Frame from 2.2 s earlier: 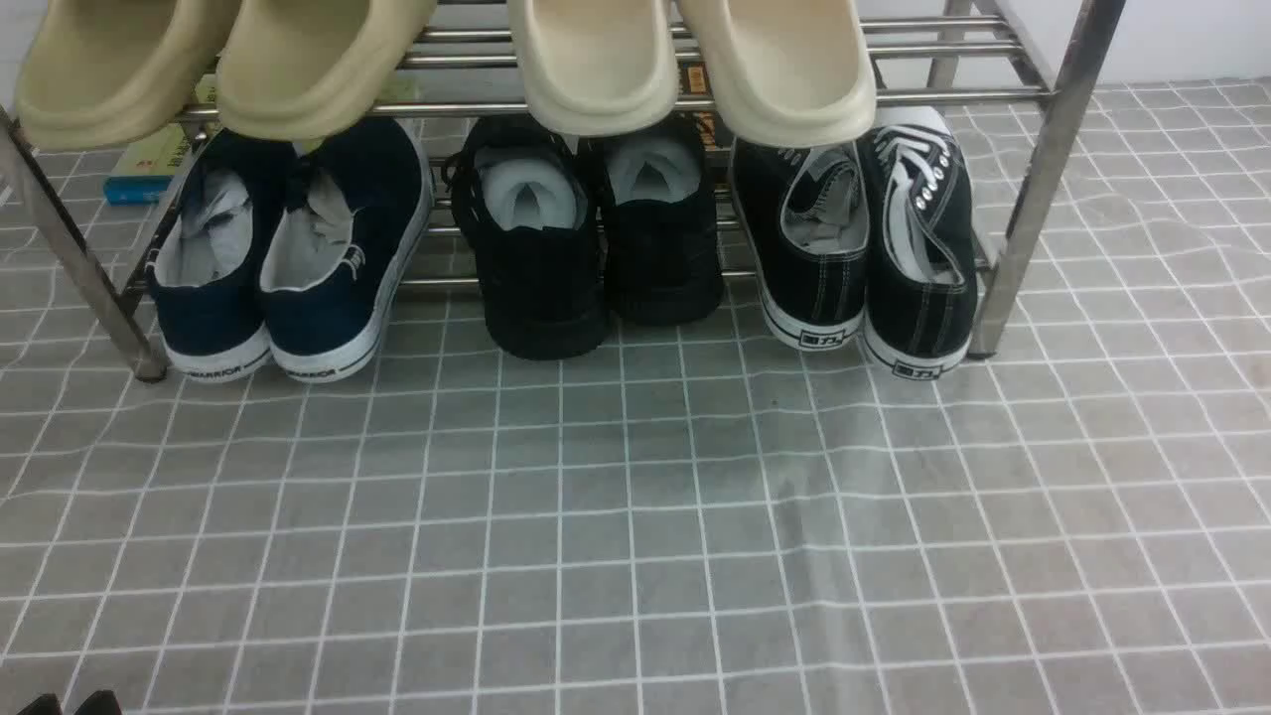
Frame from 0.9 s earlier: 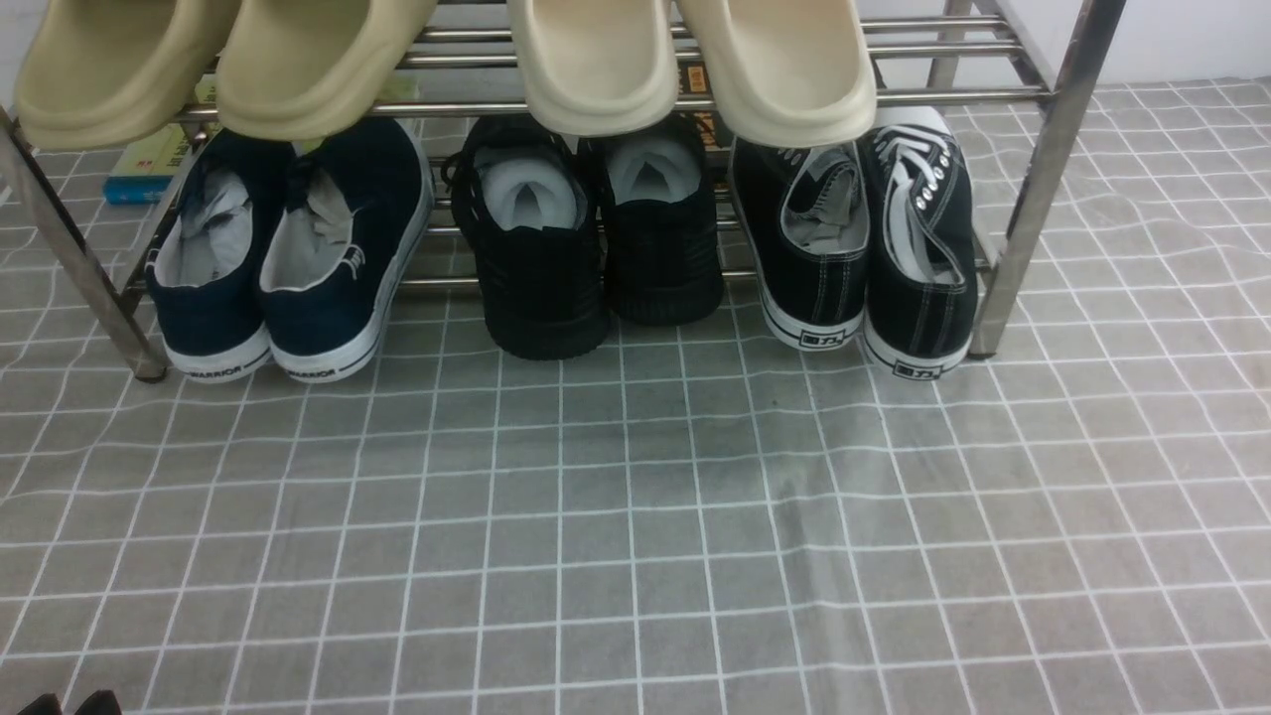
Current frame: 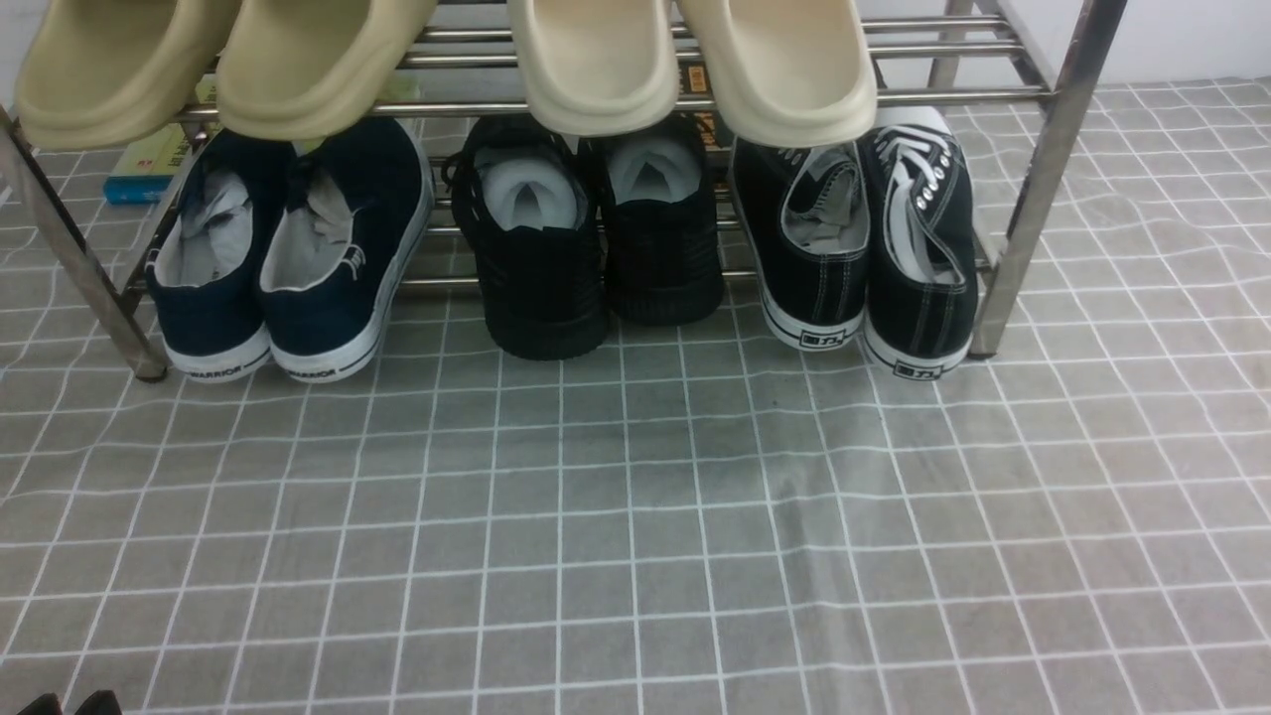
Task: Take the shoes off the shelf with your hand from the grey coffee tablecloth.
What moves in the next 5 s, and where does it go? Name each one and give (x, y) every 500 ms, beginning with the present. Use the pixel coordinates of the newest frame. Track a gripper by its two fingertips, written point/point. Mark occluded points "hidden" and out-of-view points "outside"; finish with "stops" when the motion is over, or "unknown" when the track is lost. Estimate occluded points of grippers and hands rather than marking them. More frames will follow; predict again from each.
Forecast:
black canvas sneaker with white laces: (802, 224) (802, 224) (802, 224) (802, 224) (802, 225) (804, 235) (815, 280) (826, 387) (841, 495) (835, 535) (828, 548)
robot's right gripper: outside (1104, 500)/(1107, 500) (794, 381)/(810, 374) (781, 283)/(836, 253) (767, 286)/(833, 236) (780, 291)/(804, 269) (802, 306)/(804, 303) (813, 365)/(816, 363) (866, 533)/(870, 530) (823, 552)/(856, 527) (852, 283)/(925, 250)

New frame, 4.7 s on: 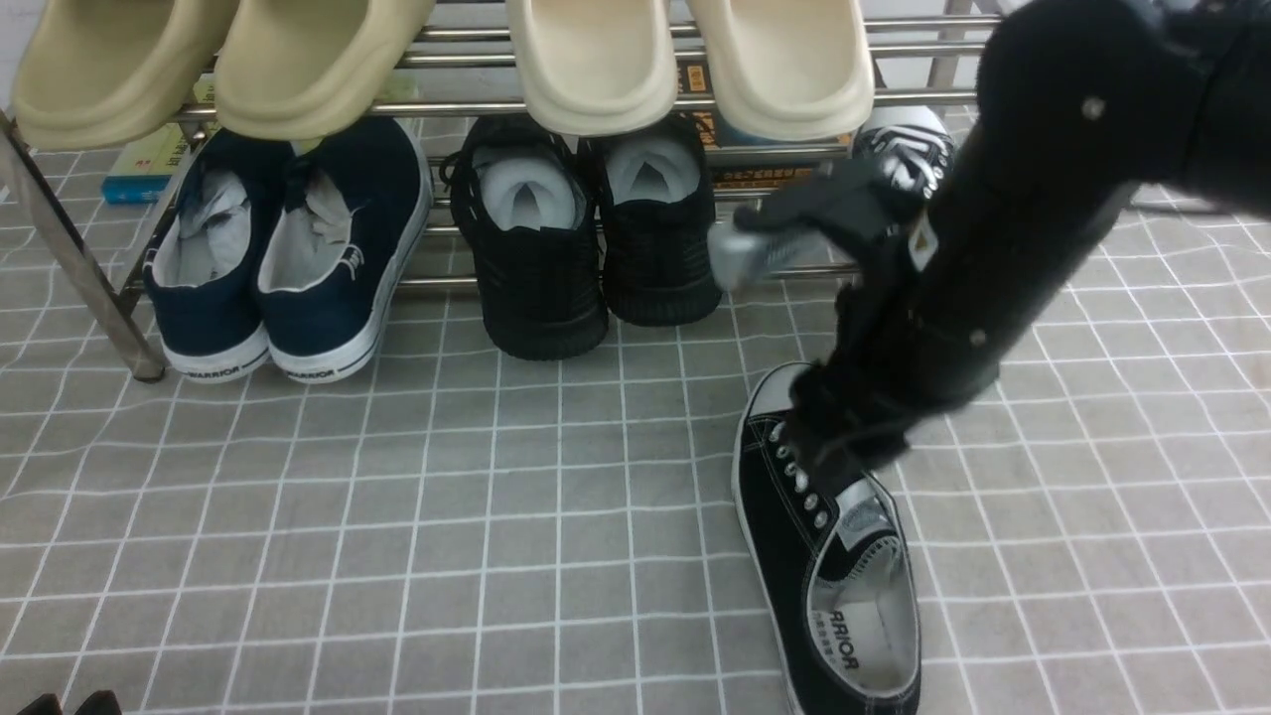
black canvas sneaker with white laces: (916, 242) (916, 242) (918, 246) (955, 346) (987, 458) (967, 521) (957, 526) stops
robot's right gripper: (817, 473)/(874, 431) (855, 265)/(925, 232) (866, 312)/(907, 286) (983, 410)/(987, 408) (971, 566)/(974, 565) (945, 602)/(956, 597) (973, 514)/(1013, 493) outside outside outside outside

